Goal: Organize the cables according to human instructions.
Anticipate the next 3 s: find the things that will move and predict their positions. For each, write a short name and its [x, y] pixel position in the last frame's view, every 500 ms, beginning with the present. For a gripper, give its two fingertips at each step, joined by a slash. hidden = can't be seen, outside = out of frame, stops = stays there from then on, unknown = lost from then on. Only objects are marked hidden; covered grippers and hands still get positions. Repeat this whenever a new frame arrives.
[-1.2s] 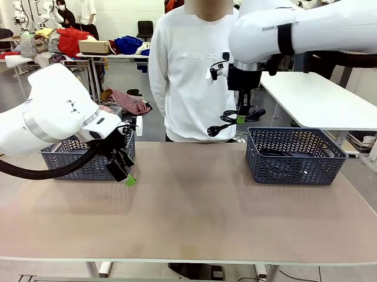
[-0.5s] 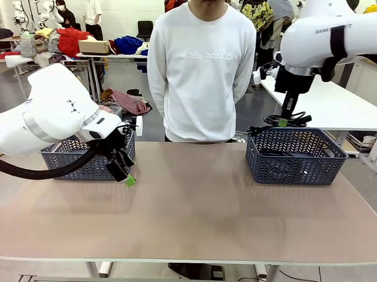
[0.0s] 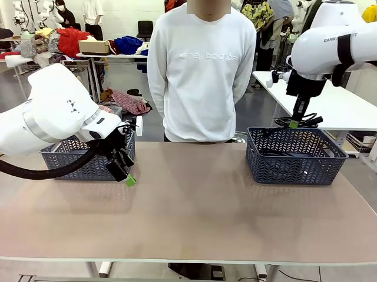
coiled black power cable: [293, 124] [296, 129] [293, 143] [291, 157] [290, 165] stops
robot's right gripper: [294, 124]/[293, 126] [298, 130]/[297, 132] [293, 134]/[293, 136] [291, 131]/[290, 141] [292, 127]/[290, 142] stops

